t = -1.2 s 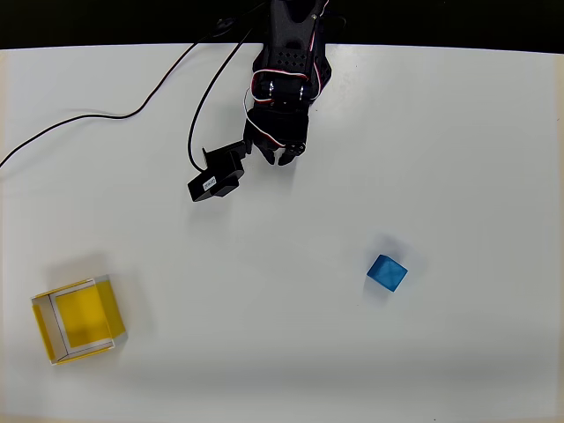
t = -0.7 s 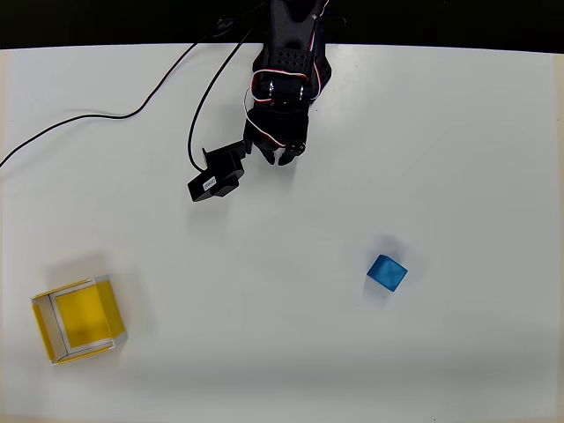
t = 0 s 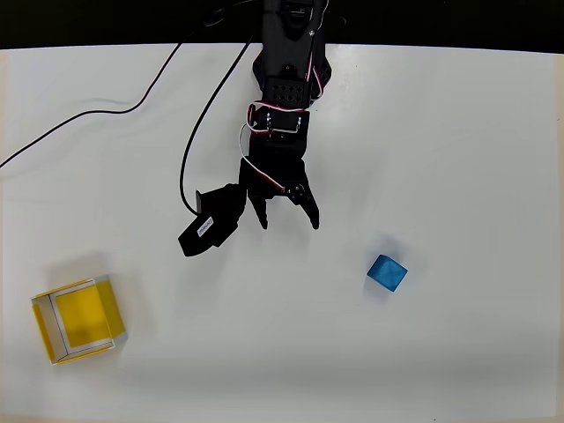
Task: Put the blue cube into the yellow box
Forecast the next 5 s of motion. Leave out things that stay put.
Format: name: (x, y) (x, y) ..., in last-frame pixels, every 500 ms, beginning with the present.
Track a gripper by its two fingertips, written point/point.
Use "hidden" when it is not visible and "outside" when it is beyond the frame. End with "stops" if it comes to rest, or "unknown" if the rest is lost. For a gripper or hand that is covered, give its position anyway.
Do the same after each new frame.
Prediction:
blue cube: (387, 273) (387, 273) (387, 273) (387, 273) (383, 277) (368, 287) (315, 304) (215, 304) (113, 286) (78, 295) (69, 306)
gripper: (267, 230)/(309, 234) (303, 292)/(361, 288) (349, 295)/(408, 278) (360, 299)/(415, 279) (370, 302)/(414, 284) (366, 310)/(388, 301) (302, 328)/(326, 324) (197, 330)/(224, 337) (78, 288)/(99, 305) (54, 305)/(74, 323) (44, 317)/(63, 335)

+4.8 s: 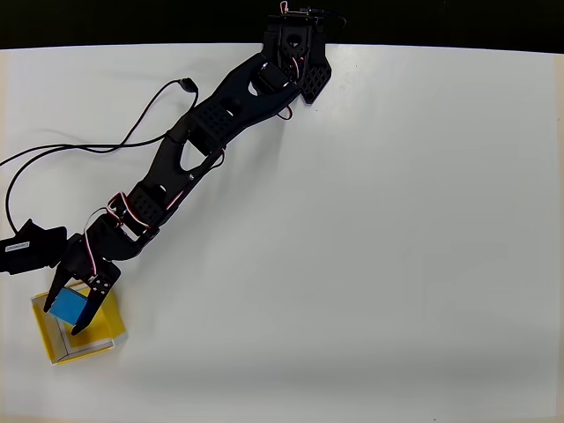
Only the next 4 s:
blue cube: (69, 306) (69, 307) (81, 308) stops
gripper: (46, 314)/(66, 332) (47, 316)/(67, 333) (48, 315)/(74, 339) (67, 310)/(79, 321) (150, 306)/(152, 307) (254, 254)/(254, 254) (271, 197)/(271, 197) (274, 162)/(274, 162) (275, 162)/(275, 162)

